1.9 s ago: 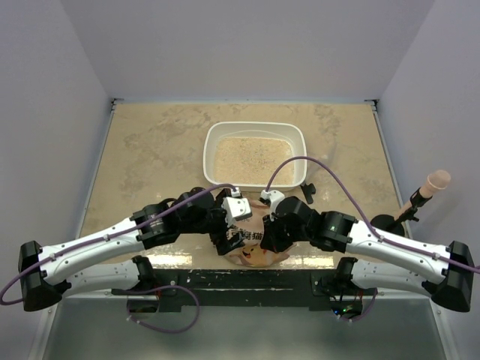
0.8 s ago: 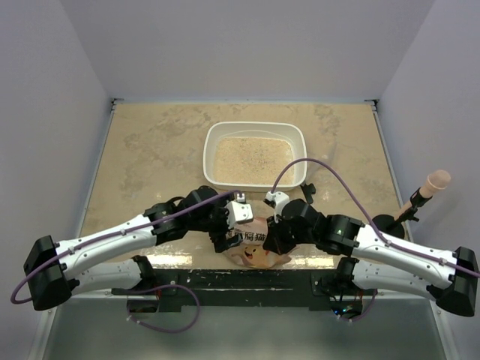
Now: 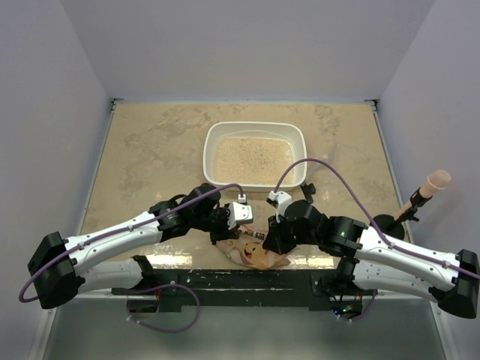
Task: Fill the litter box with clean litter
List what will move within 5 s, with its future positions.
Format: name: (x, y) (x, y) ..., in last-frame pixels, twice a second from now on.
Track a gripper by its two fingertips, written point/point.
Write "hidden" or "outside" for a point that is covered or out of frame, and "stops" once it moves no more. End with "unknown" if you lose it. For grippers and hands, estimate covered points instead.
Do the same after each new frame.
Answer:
peach cat litter bag: (253, 247) (244, 243) (244, 240) (242, 236) (241, 229) (241, 222) stops
robot's left gripper: (238, 235)/(238, 235) (228, 230)/(228, 230) (226, 228)/(226, 228) (223, 225)/(223, 225) (225, 215)/(225, 215) (225, 212)/(225, 212) (226, 215)/(226, 215) stops
robot's right gripper: (264, 246)/(264, 246) (259, 243)/(271, 236) (270, 209)/(292, 204) (320, 175)/(341, 183) (314, 184)/(328, 190) (276, 191)/(287, 187) (261, 203)/(272, 195) (296, 175)/(314, 176) (317, 185)/(330, 192) (312, 189)/(320, 194) (309, 187)/(314, 190)

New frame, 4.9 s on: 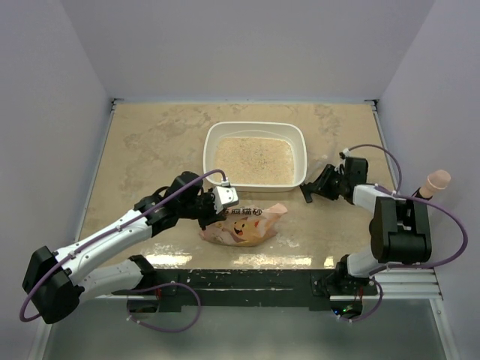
black bag clip: (307, 191) (306, 190) (306, 190) (304, 186) (311, 194) (305, 195) (287, 189) (264, 195) (256, 216) (248, 223) (247, 222)
clear plastic scoop: (322, 164) (323, 165) (324, 166) (325, 166) (334, 173) (344, 183) (349, 191) stops
robot's left gripper: (226, 217)/(226, 217) (226, 217)/(226, 217) (226, 217)/(226, 217) (226, 217)/(226, 217) (227, 215)/(227, 217) (233, 197)/(236, 206) (245, 183)/(249, 195) (239, 186)/(243, 199) (241, 201)/(242, 214) (241, 212)/(240, 220) (238, 215)/(237, 225)
robot's right gripper: (309, 187)/(315, 190) (308, 185)/(313, 188) (308, 184)/(313, 187) (307, 181)/(307, 181) (318, 187)/(318, 187) (316, 200)/(316, 200) (286, 189)/(286, 189) (273, 193)/(273, 193) (262, 213)/(262, 213) (248, 219)/(248, 219) (249, 216)/(249, 216)

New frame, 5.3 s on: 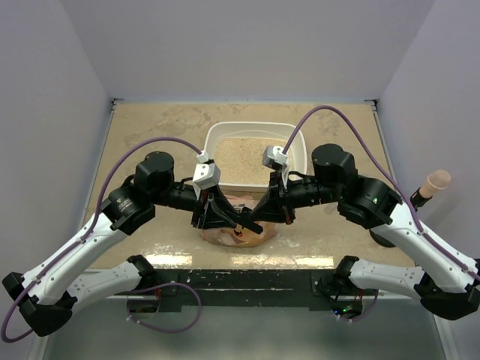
black bag clip: (247, 221) (247, 222) (247, 222) (246, 221) (244, 224) (244, 224) (245, 220) (255, 210) (264, 206) (259, 202) (251, 198)
robot's left gripper: (237, 213)/(237, 224) (237, 216)/(237, 222) (238, 218)/(237, 221) (237, 216)/(237, 220) (235, 220)/(235, 224) (235, 220)/(235, 224) (229, 206)/(225, 234) (220, 182)/(230, 211) (223, 197)/(233, 221) (228, 204)/(232, 215) (231, 213)/(231, 213)
robot's right gripper: (250, 216)/(250, 216) (250, 217)/(250, 217) (250, 218)/(250, 218) (251, 230)/(252, 208) (242, 223)/(246, 203) (243, 223)/(245, 210) (245, 217)/(245, 215) (258, 204)/(259, 203) (268, 201)/(268, 200) (264, 196)/(264, 195) (253, 195)/(254, 194)

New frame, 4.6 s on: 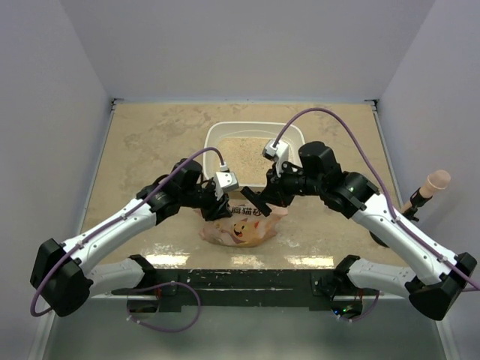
peach cat litter bag: (241, 223) (241, 224) (241, 224) (241, 224) (236, 226) (232, 227) (228, 227) (226, 227) stops
black bag clip: (257, 200) (249, 197) (245, 199) (245, 205) (247, 211) (245, 213) (243, 217) (242, 221) (243, 223) (243, 222) (248, 217)
robot's left gripper: (229, 208)/(231, 214) (231, 213)/(231, 213) (230, 213)/(230, 214) (230, 214)/(230, 214) (226, 215)/(226, 215) (221, 216)/(221, 216) (216, 215)/(216, 216) stops
robot's right gripper: (259, 196)/(260, 196) (251, 193)/(251, 192) (246, 196)/(246, 195) (247, 201)/(247, 200) (251, 208)/(251, 207) (248, 211)/(248, 210) (245, 217)/(245, 216) (242, 220)/(243, 219) (244, 221)/(244, 219) (240, 222)/(241, 220) (233, 233)/(239, 211)

